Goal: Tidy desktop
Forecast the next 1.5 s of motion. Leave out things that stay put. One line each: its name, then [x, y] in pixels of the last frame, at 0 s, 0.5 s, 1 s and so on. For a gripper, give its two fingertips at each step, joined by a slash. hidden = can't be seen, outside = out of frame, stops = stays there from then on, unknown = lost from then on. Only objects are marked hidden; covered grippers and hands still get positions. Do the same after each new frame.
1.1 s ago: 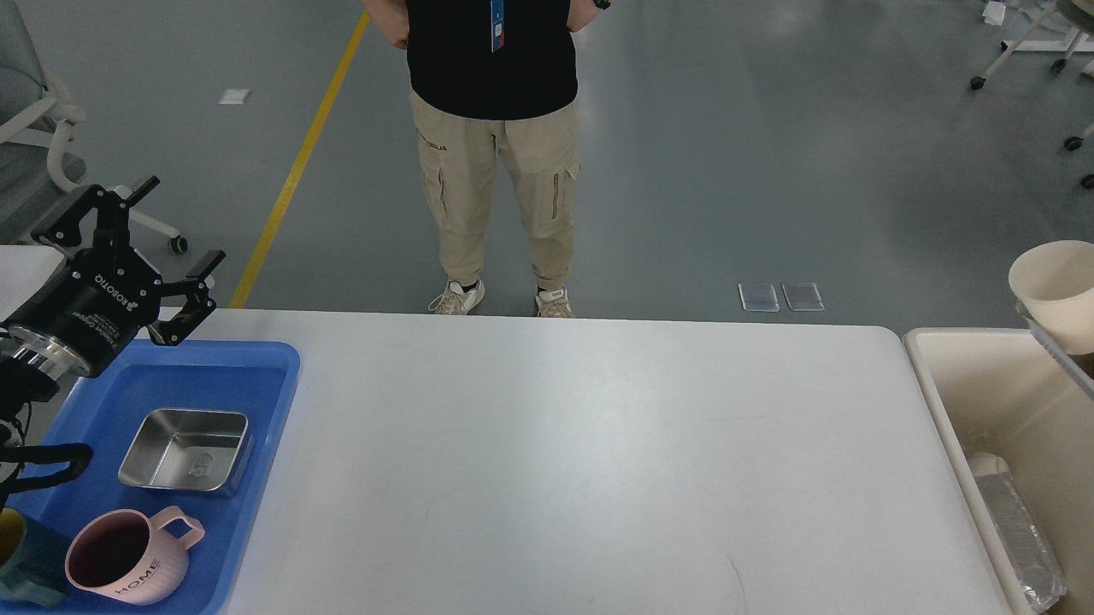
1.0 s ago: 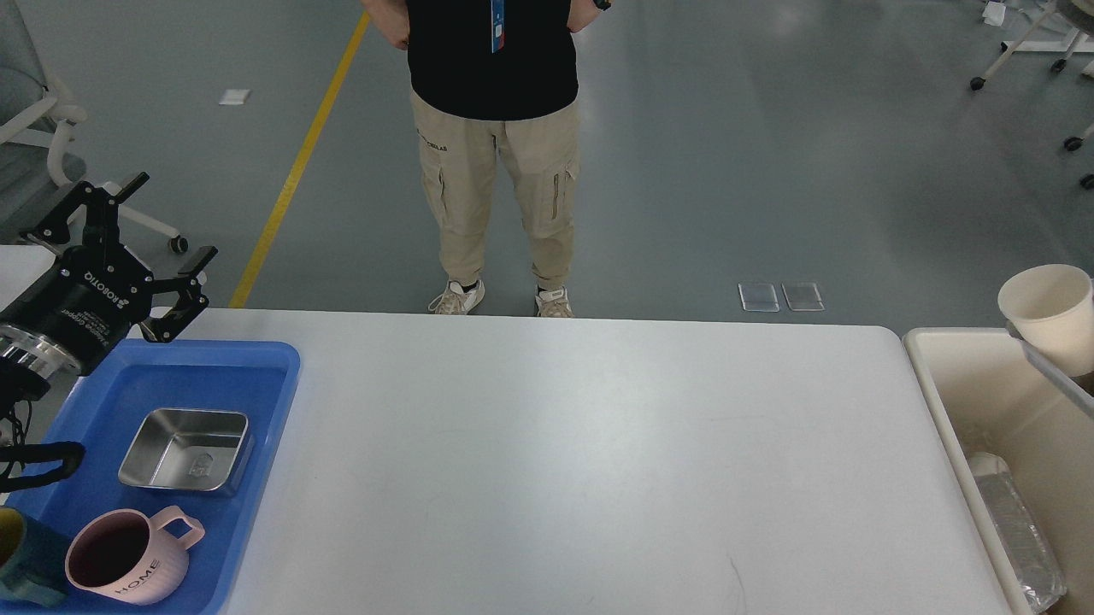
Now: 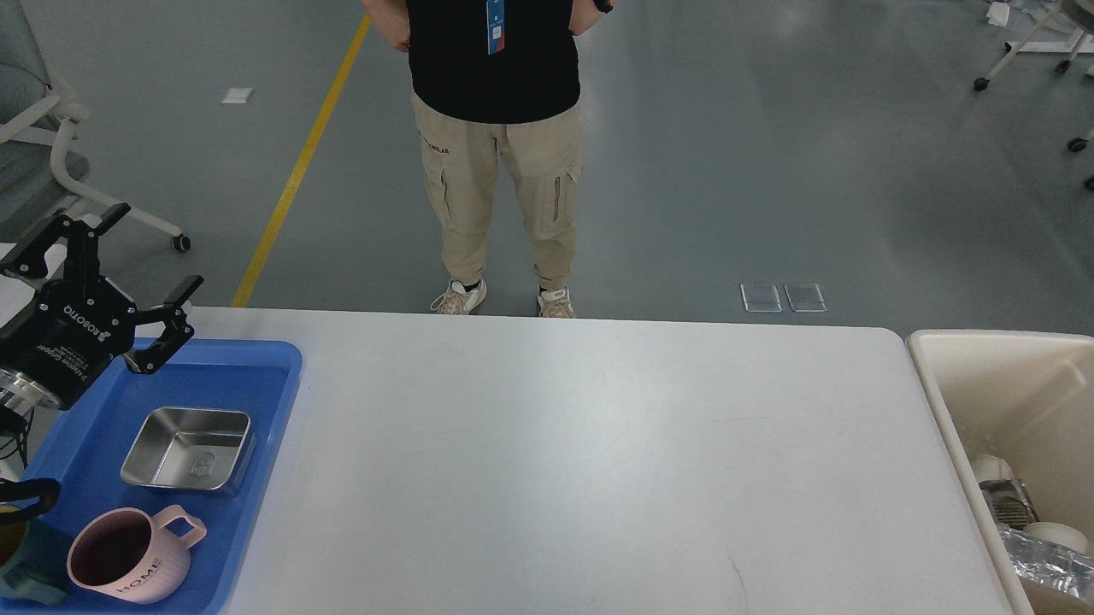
robot's left gripper: [136, 207]/[200, 273] [133, 213]/[196, 279] [114, 219]/[180, 283] [96, 224]/[164, 286]
robot's right gripper: outside [923, 277]/[927, 344] [736, 184]/[708, 247] [719, 198]/[677, 254]

